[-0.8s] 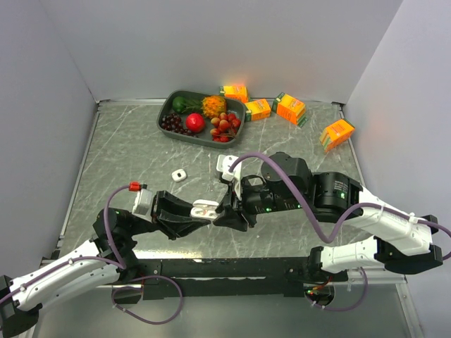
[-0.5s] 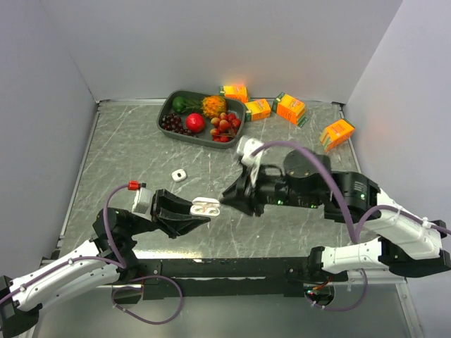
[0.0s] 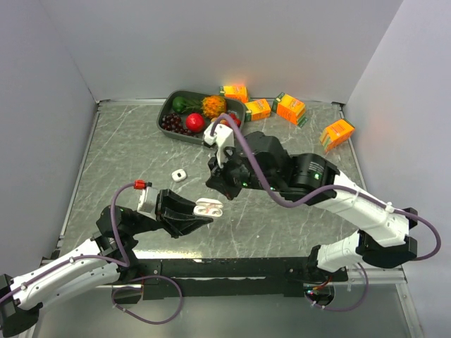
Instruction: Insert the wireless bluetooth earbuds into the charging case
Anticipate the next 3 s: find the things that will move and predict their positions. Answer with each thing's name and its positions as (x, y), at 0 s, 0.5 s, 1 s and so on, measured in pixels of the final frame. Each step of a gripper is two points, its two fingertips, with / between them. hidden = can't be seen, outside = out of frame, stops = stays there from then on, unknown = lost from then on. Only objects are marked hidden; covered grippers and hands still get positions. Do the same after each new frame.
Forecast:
white earbud charging case: (208, 208) (205, 208) (204, 193) (217, 179) (217, 177) (214, 180) (212, 182)
robot's left gripper: (212, 210)/(213, 218) (210, 205)/(210, 212) (208, 192)/(211, 198) (217, 182)/(221, 182) (217, 179)/(221, 178) (211, 184)/(218, 182) (179, 173)/(200, 168)
robot's right gripper: (207, 182)/(207, 182) (203, 196)/(203, 196) (230, 182)/(233, 178) (229, 188)/(235, 183) (233, 188)/(239, 184) (235, 187)/(241, 183) (236, 187)/(245, 182)

